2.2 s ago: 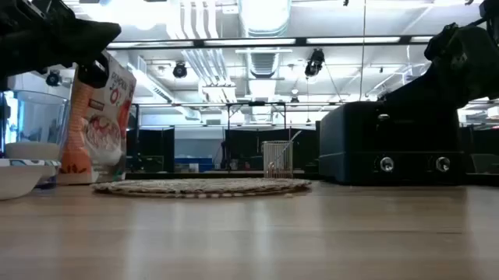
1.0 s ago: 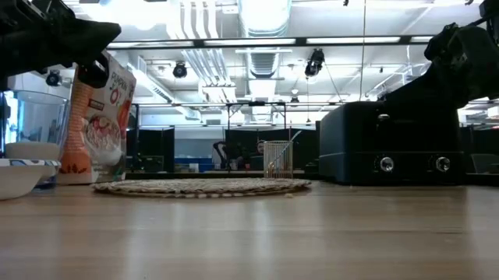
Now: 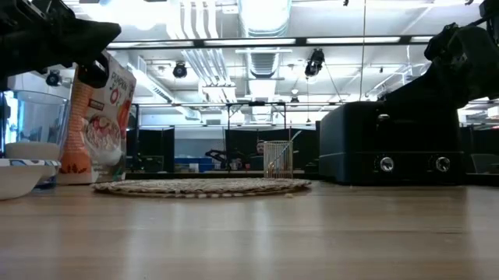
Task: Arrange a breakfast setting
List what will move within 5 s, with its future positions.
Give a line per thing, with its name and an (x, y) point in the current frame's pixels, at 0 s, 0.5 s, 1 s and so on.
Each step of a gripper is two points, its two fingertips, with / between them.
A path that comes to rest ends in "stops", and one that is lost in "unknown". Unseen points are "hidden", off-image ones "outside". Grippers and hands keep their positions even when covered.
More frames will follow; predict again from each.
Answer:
robot's left gripper: (120, 30)/(120, 30) (120, 30)/(120, 30) (120, 29)/(120, 29) (120, 29)/(120, 29) (120, 30)/(120, 30) (120, 30)/(120, 30) (121, 28)/(121, 28) (121, 28)/(121, 28) (121, 28)/(121, 28) (116, 8)/(116, 8) (141, 39)/(141, 39)

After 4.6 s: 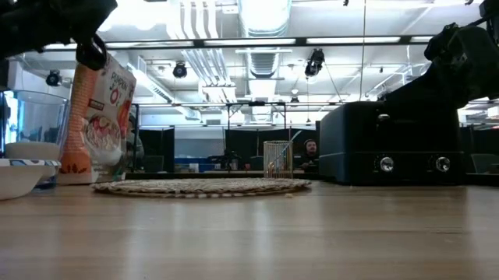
round woven placemat: (201, 187) (201, 187) (201, 187) (201, 187) (201, 187) (201, 187) (206, 187) (217, 189) (228, 194) (236, 194) (253, 194)
robot's left gripper: (117, 4)/(117, 4) (146, 42)/(146, 42) (164, 84)/(164, 84) (178, 121)/(178, 121) (189, 147)/(189, 147) (195, 175)/(196, 175) (197, 177)/(198, 177) (213, 186)/(214, 186) (229, 176)/(230, 176) (189, 174)/(190, 174) (195, 187)/(196, 187)

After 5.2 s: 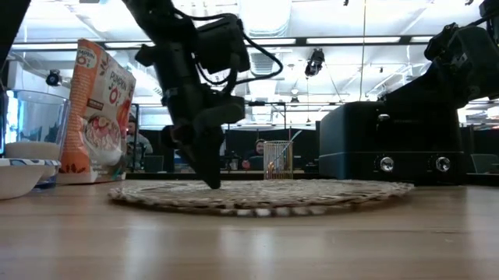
round woven placemat: (260, 194) (249, 195) stops
white paper bowl with blue rim: (4, 178) (4, 178) (4, 178) (4, 178) (4, 178) (7, 178) (14, 179) (49, 164) (128, 128) (220, 98) (258, 112)
robot's left gripper: (213, 193)/(214, 193) (217, 159)/(218, 159) (155, 137)/(156, 137) (45, 127)/(47, 122) outside outside (9, 176)/(8, 178) (15, 156)/(13, 155) (120, 101)/(118, 100) (210, 80)/(208, 79) (242, 89)/(240, 89)

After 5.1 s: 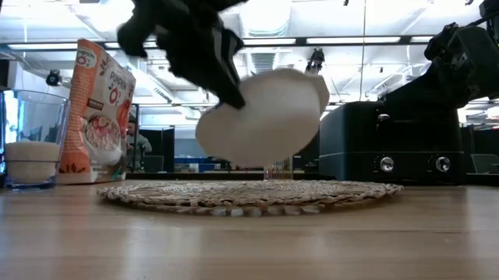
white paper bowl with blue rim: (263, 117) (287, 140) (304, 156) (307, 170) stops
dark green plate: hidden hidden hidden hidden hidden hidden hidden hidden hidden (25, 185) (88, 177)
robot's left gripper: (244, 103)/(241, 104) (268, 127)/(265, 129) (289, 143)/(287, 147) (272, 112)/(266, 115) (152, 111)/(141, 112) outside outside outside outside (6, 181)/(5, 181) (105, 158)/(105, 158)

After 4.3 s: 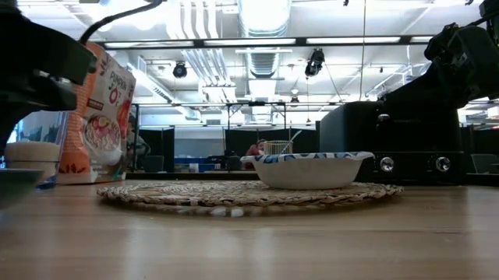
dark green plate: (0, 189) (63, 180) (126, 171) (184, 164) (182, 171) (180, 174) stops
robot's left gripper: outside (62, 166)/(62, 166) (149, 151)/(149, 151) (187, 143)/(187, 143) (183, 159)/(183, 159) (182, 164)/(182, 166) (182, 161)/(183, 163) (184, 149)/(187, 153) (150, 108)/(155, 110) (91, 75)/(97, 76) (44, 93)/(52, 95)

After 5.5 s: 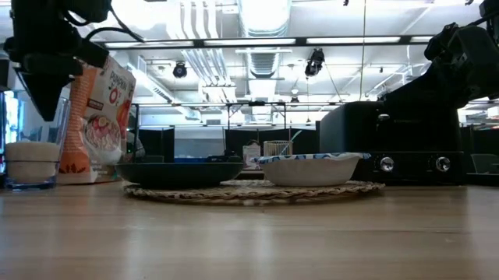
dark green plate: (179, 174) (179, 174) (179, 174) (179, 174) (179, 174) (178, 174) (175, 175) (171, 175) (164, 176) stops
clear glass of milk: (35, 140) (50, 128) (99, 108) (169, 107) (211, 118) (215, 128) (212, 137) (209, 142) stops
robot's left gripper: (44, 115)/(48, 119) (53, 118)/(53, 118) (108, 83)/(108, 83) (178, 89)/(178, 89) (215, 99)/(215, 99) (225, 125)/(225, 125) (218, 128)/(218, 128) (205, 126)/(205, 125) (202, 117)/(203, 114) (203, 86)/(203, 80) (192, 40)/(193, 31)

